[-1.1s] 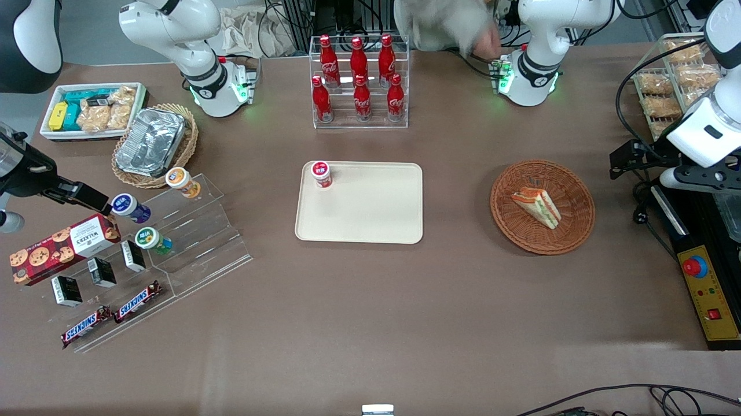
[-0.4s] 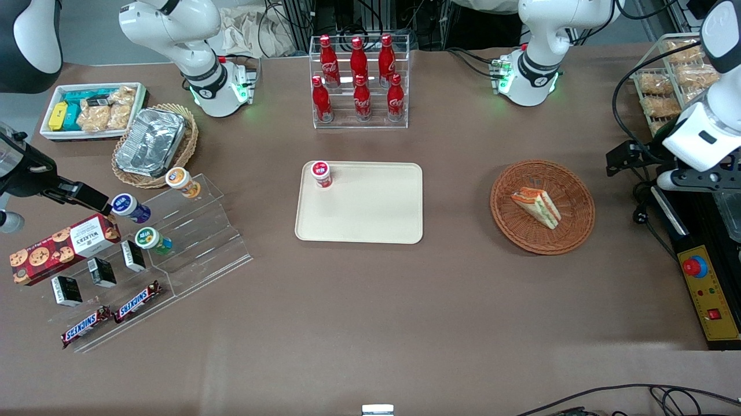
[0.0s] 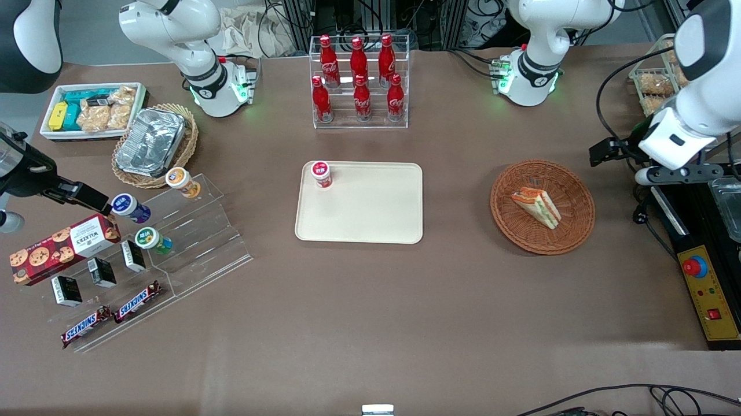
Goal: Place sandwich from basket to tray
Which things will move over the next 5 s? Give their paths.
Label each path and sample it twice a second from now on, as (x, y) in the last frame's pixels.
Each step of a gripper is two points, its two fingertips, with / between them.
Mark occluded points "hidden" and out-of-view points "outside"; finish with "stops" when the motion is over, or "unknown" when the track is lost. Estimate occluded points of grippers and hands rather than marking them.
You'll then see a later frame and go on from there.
wrapped triangular sandwich: (537, 207) (537, 207) (537, 207) (537, 207) (537, 207) (537, 207) (537, 207) (537, 207) (539, 206) (554, 195) (584, 172)
gripper: (593, 163)/(633, 161) (562, 173)/(596, 163) (544, 198)/(568, 177) (532, 218)/(551, 196) (526, 215)/(544, 195) (534, 216)/(554, 194) (532, 212)/(551, 191) (528, 217)/(546, 195) (530, 215)/(540, 203) (551, 197)/(556, 192) (582, 168)/(588, 165)

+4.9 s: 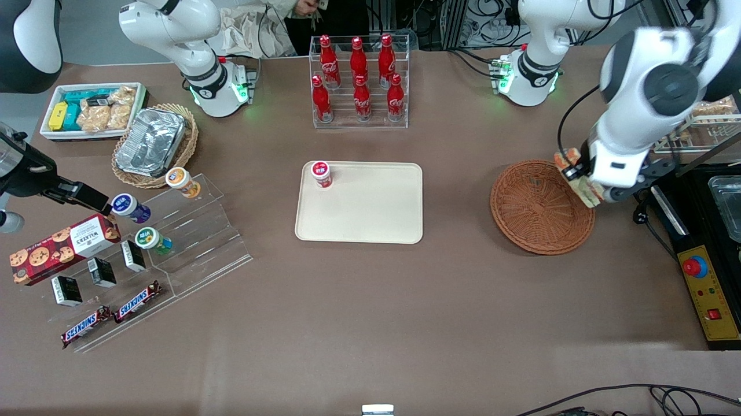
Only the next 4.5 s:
wrapped triangular sandwich: (579, 178) (597, 157) (594, 159) (543, 160) (472, 182) (414, 201) (388, 214) (396, 218) stops
gripper: (577, 176)/(583, 172) (596, 153)/(602, 150) (592, 152)/(599, 151) (539, 143)/(546, 143) (466, 159)/(473, 160) (408, 181)/(413, 182) (382, 196)/(387, 197) (389, 205)/(396, 207) (406, 202)/(436, 206) (489, 186)/(528, 192)

